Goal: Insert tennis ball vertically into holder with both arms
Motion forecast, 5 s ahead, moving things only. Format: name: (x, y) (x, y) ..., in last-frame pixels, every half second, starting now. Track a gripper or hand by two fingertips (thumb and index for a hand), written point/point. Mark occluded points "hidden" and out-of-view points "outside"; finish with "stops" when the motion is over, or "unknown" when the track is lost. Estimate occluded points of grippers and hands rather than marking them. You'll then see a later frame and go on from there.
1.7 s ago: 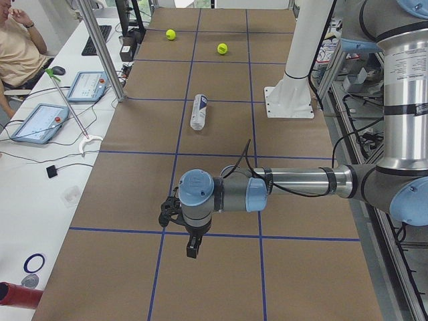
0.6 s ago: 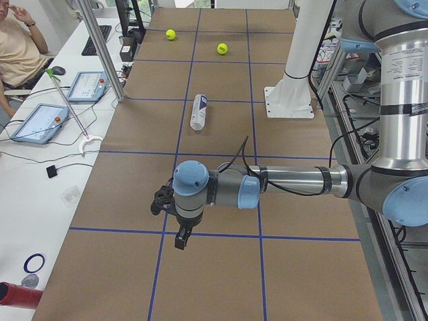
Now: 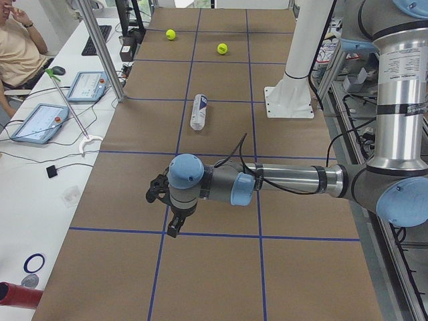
robot's left gripper: (176, 230)/(188, 208) (159, 183)/(178, 170) (147, 128)/(167, 120) (168, 105)/(185, 102) (183, 91)/(200, 90) (189, 89)/(205, 90) (192, 94)/(207, 96) (194, 97)/(209, 99) (193, 100)/(208, 102) (195, 102)/(210, 104) (195, 103)/(209, 105)

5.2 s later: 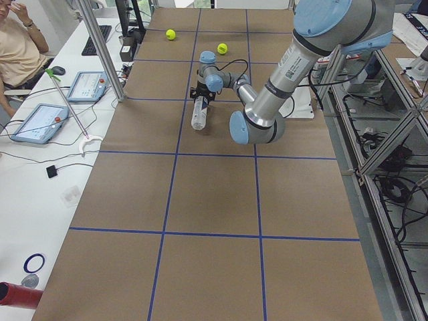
clear tennis ball can: (200, 112) (196, 105) (193, 97) (194, 84) (195, 70) (193, 58) (193, 64) (193, 73) (194, 81) stops
robot's left gripper: (195, 103)/(208, 105) (195, 101)/(207, 103) (189, 86)/(200, 88) (187, 64)/(199, 65) (190, 48)/(202, 46) (185, 40)/(198, 36) (181, 52)/(193, 48) (183, 66)/(195, 62) (187, 68)/(199, 64) stops
robot's right gripper: (213, 9)/(213, 4) (213, 9)/(213, 4) (213, 9)/(213, 4) (213, 9)/(213, 4) (213, 10)/(213, 4) (211, 9)/(211, 4) (208, 9)/(206, 4) (208, 19)/(208, 15) (212, 34)/(213, 27) (217, 43)/(218, 36) (221, 47)/(221, 39)

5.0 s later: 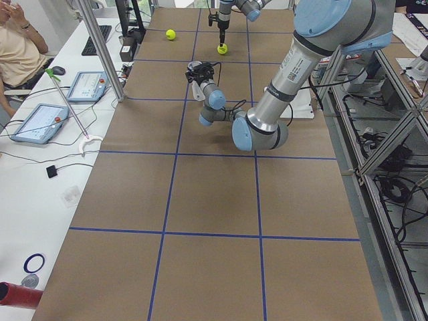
yellow tennis ball: (222, 49) (222, 49) (220, 48) (218, 46) (214, 44) (208, 36) (203, 36) (200, 44) (198, 50) (202, 52) (205, 56)
robot's left gripper: (189, 68)/(201, 64) (189, 69)/(201, 64) (189, 69)/(202, 64) (190, 69)/(202, 64) (190, 69)/(202, 64) (192, 69)/(204, 65) (197, 70)/(209, 68) stops
robot's right gripper: (221, 47)/(221, 39) (222, 51)/(222, 43) (224, 54)/(223, 46) (223, 53)/(222, 47) (215, 49)/(215, 45) (206, 38)/(207, 35) (202, 35)/(205, 31) (197, 42)/(201, 39) (195, 54)/(199, 49) (200, 58)/(204, 51) (203, 58)/(207, 52)

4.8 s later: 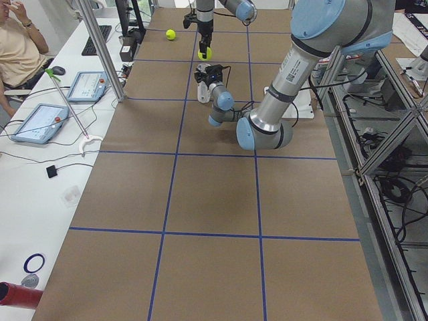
yellow tennis ball: (205, 54) (204, 59) (204, 64) (204, 69) (204, 80) (204, 90) (204, 98) stops
robot's right gripper: (203, 58)/(206, 51) (203, 58)/(206, 52) (203, 59)/(207, 50) (203, 58)/(207, 49) (203, 57)/(207, 48) (203, 55)/(206, 47) (201, 46)/(203, 38) (198, 37)/(198, 29) (190, 33)/(188, 25) (179, 34)/(176, 27) (176, 36)/(174, 29)

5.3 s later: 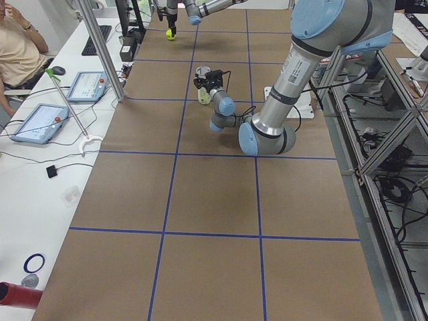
yellow tennis ball: (171, 35) (170, 33) (169, 32) (168, 31) (167, 29) (180, 36) (192, 44) (199, 49) (201, 53) (204, 58) (204, 71)
robot's right gripper: (173, 37)/(171, 29) (173, 39)/(170, 30) (172, 37)/(170, 31) (168, 32)/(167, 26) (167, 31)/(168, 28) (173, 39)/(175, 36) (190, 45)/(192, 42) (200, 52)/(203, 48) (203, 56)/(205, 51) (201, 58)/(204, 53) (199, 59)/(203, 53)

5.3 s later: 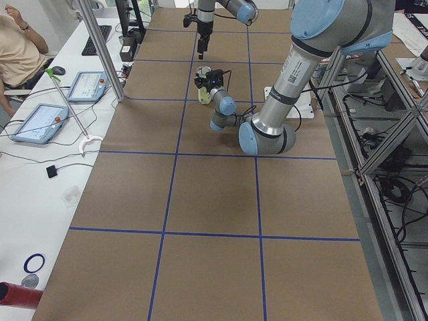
yellow tennis ball: (204, 80) (204, 86) (204, 89) (204, 89) hidden hidden hidden (204, 89) stops
hand on the right: (8, 12)/(5, 7) (7, 13)/(3, 8) outside outside outside outside outside (53, 45)/(61, 45) (50, 55)/(55, 55) (50, 61)/(54, 58) (51, 59)/(56, 56)
hand on the left: (16, 113)/(13, 119) (16, 113)/(13, 119) (16, 113)/(13, 119) (16, 113)/(13, 119) (16, 113)/(13, 119) (16, 113)/(13, 119) (16, 113)/(13, 119) (16, 113)/(13, 119) (26, 96)/(24, 102) (39, 69)/(40, 75) (44, 58)/(47, 63)
robot's left gripper: (197, 75)/(211, 72) (197, 75)/(211, 71) (197, 70)/(211, 67) (196, 66)/(210, 62) (188, 70)/(203, 66) (179, 86)/(193, 81) (160, 113)/(176, 107) (144, 145)/(160, 136) (134, 162)/(151, 148) (148, 188)/(162, 171) (174, 215)/(183, 193)
robot's right gripper: (199, 59)/(203, 51) (199, 59)/(203, 52) (195, 54)/(198, 47) (187, 40)/(187, 32) (184, 25)/(181, 17) (190, 10)/(186, 4) (201, 5)/outside (205, 6)/(203, 0) stops

